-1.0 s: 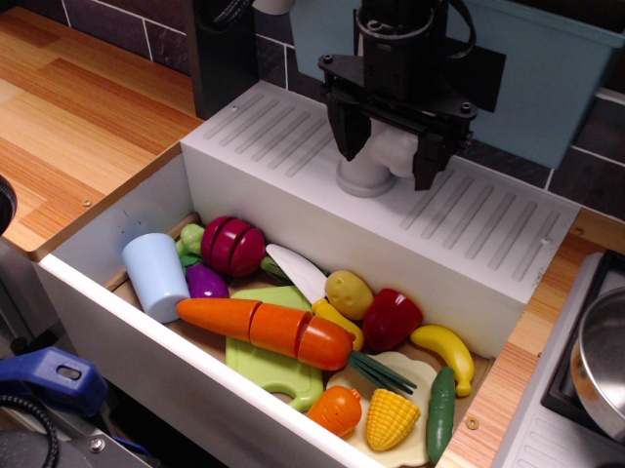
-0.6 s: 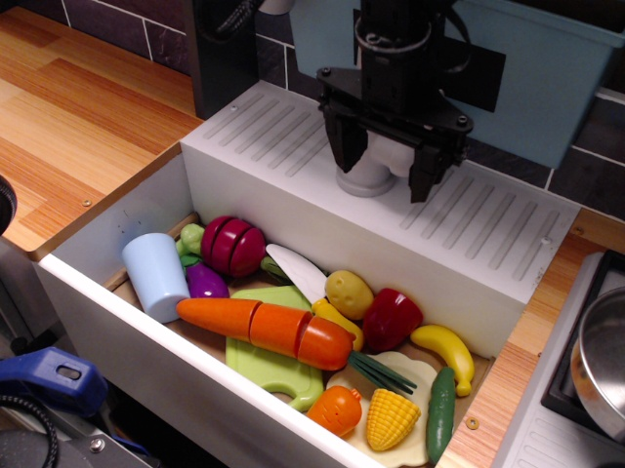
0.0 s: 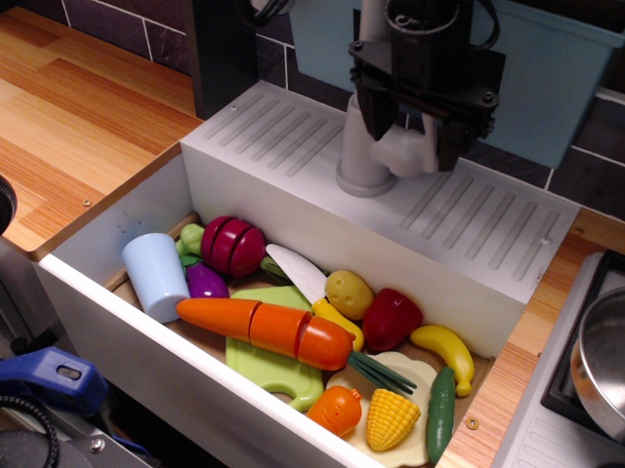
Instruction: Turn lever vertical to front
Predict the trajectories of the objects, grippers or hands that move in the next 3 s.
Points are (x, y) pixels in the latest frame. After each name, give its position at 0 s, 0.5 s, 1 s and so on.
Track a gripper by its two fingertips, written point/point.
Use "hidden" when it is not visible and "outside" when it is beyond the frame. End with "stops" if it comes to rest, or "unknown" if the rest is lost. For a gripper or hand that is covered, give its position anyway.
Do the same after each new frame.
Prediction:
gray faucet lever: (423, 139) (423, 139) (423, 139) (422, 141) (418, 148) (412, 161) hidden
black robot gripper: (377, 139)/(444, 171) (392, 116)/(454, 145) (401, 114)/(448, 137) (408, 130)/(433, 138) (400, 145)/(425, 152) (387, 179)/(410, 184) (375, 223)/(395, 225)

